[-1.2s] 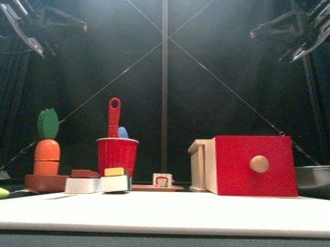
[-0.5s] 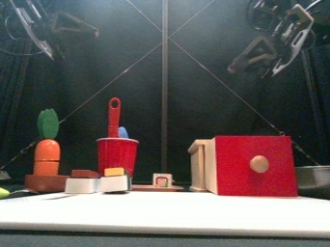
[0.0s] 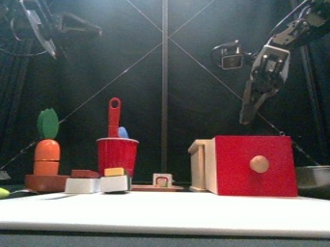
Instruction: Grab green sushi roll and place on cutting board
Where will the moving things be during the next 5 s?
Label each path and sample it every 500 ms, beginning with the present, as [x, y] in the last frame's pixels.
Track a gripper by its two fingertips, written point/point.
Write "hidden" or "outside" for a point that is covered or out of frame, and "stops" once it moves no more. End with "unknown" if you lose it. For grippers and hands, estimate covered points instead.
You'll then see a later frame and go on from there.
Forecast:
green sushi roll: hidden hidden hidden hidden hidden hidden [238, 106] [234, 96] [224, 114] [219, 155] [220, 178]
left gripper: [101, 31]/[100, 34] [103, 46]/[102, 48] [103, 46]/[102, 48] [103, 47]/[102, 49] [103, 47]/[102, 49] [103, 47]/[102, 49] [103, 47]/[102, 49] [103, 47]/[102, 49] [103, 49]/[102, 51] [101, 54]/[100, 57] [100, 56]/[98, 59]
right gripper: [244, 123]/[242, 122] [247, 146]/[240, 145] [249, 154]/[239, 154] [252, 168]/[240, 167] [249, 162]/[240, 162] [246, 151]/[239, 151] [244, 120]/[239, 123] [239, 89]/[236, 96] [218, 106]/[232, 112] [200, 150]/[239, 153] [184, 173]/[247, 181]

